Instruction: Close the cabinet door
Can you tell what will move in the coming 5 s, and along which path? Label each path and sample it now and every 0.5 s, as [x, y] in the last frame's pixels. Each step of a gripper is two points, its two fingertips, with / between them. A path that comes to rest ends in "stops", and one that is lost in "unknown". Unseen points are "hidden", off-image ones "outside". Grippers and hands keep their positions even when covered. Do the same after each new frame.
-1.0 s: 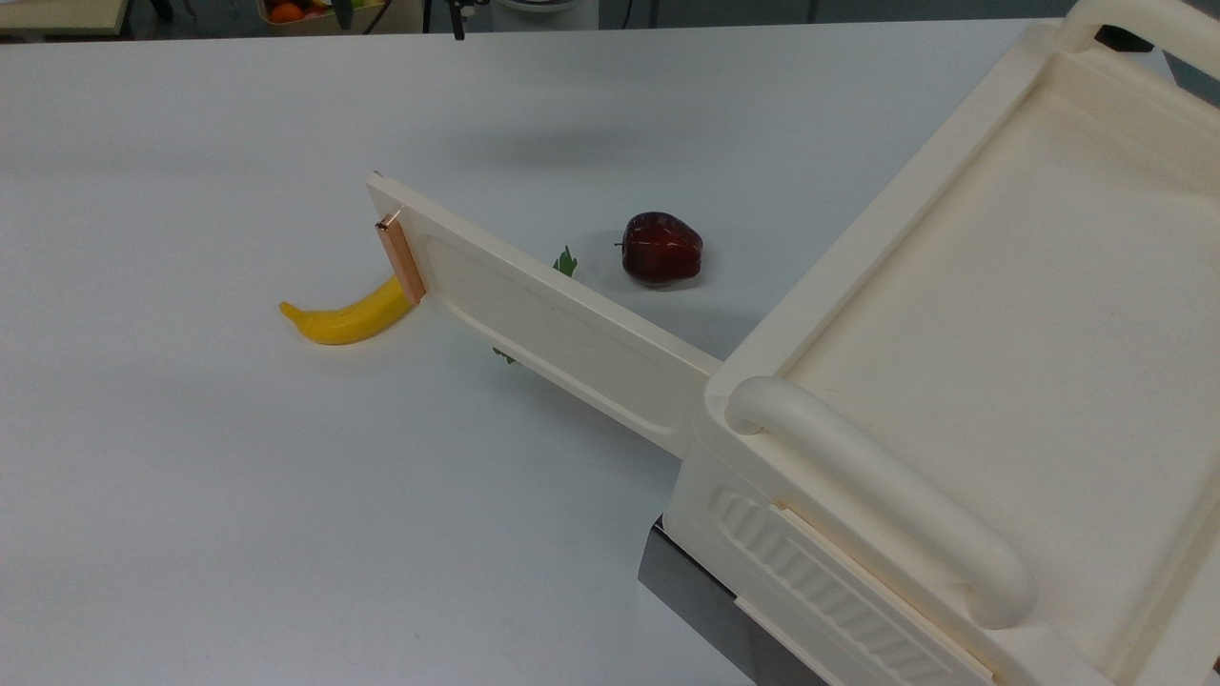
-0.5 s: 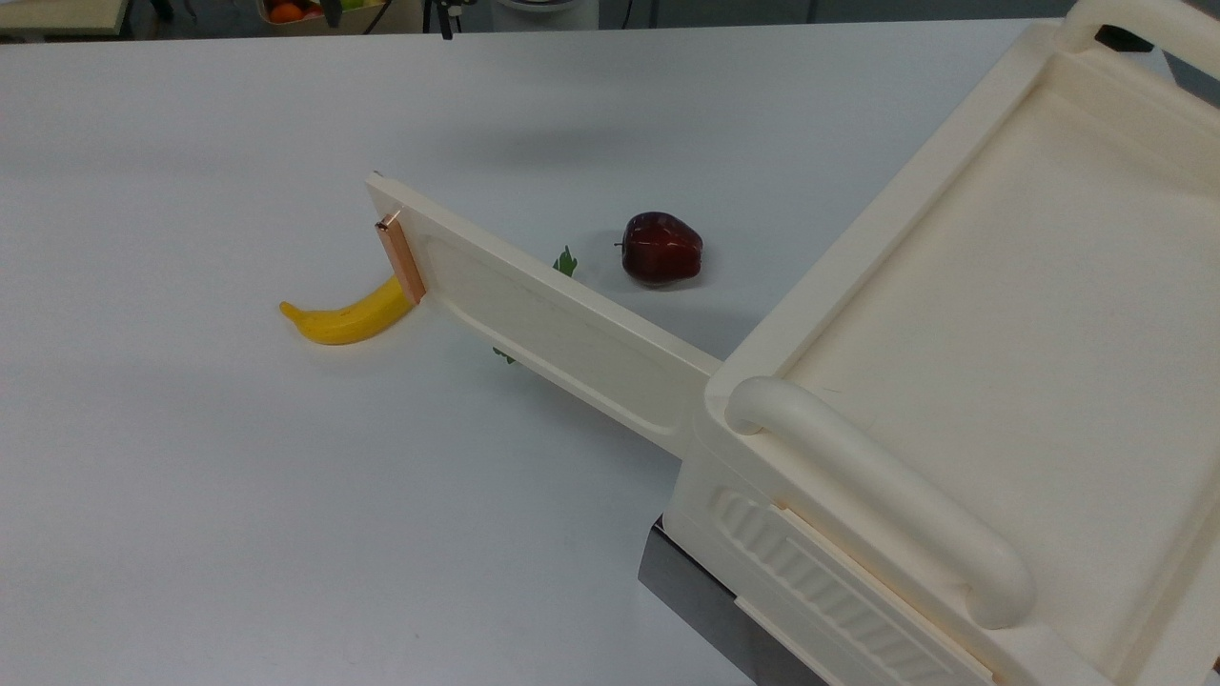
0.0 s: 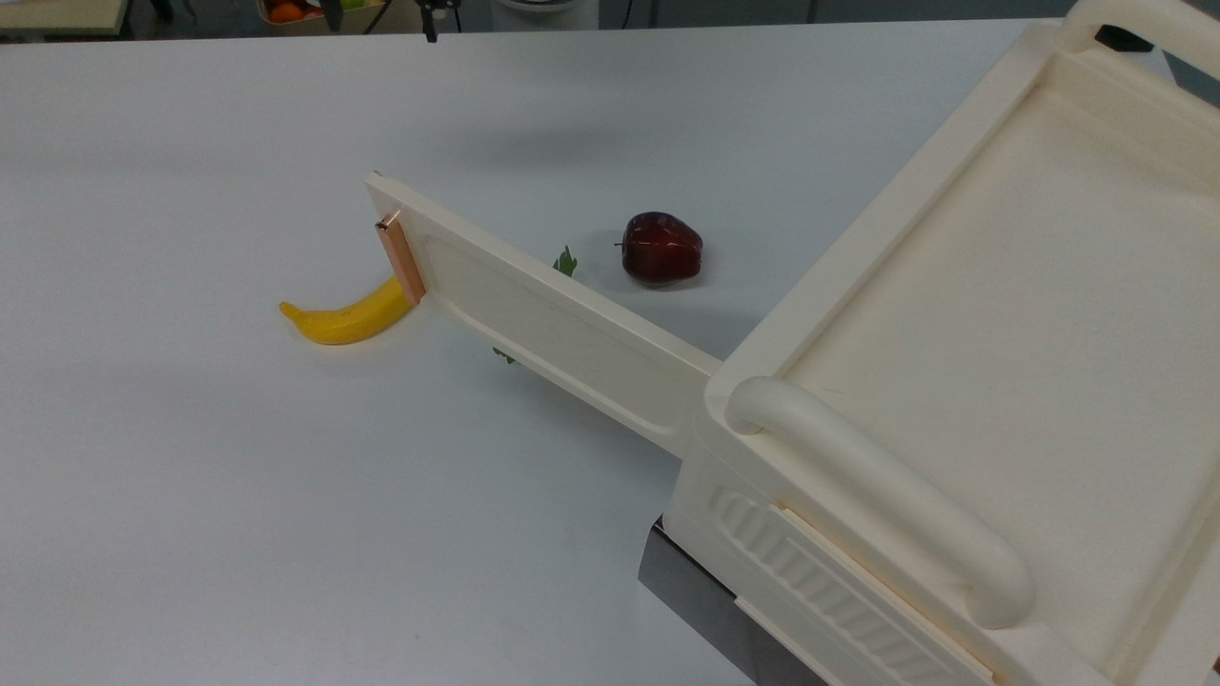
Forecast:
cream cabinet door with copper handle: [543, 318] [543, 318] [543, 318] [543, 318] [544, 318] [574, 314] [633, 291] [744, 269] hidden hidden hidden
gripper: [342, 24]/[432, 35] [387, 45]/[390, 45] [356, 59]/[357, 59] [290, 114]/[292, 114] [333, 196]/[334, 196] [423, 237]/[424, 237] [535, 209]/[536, 209] [755, 113]/[757, 113] [861, 84]/[863, 83] [764, 115]/[765, 115] [510, 104]/[511, 104]

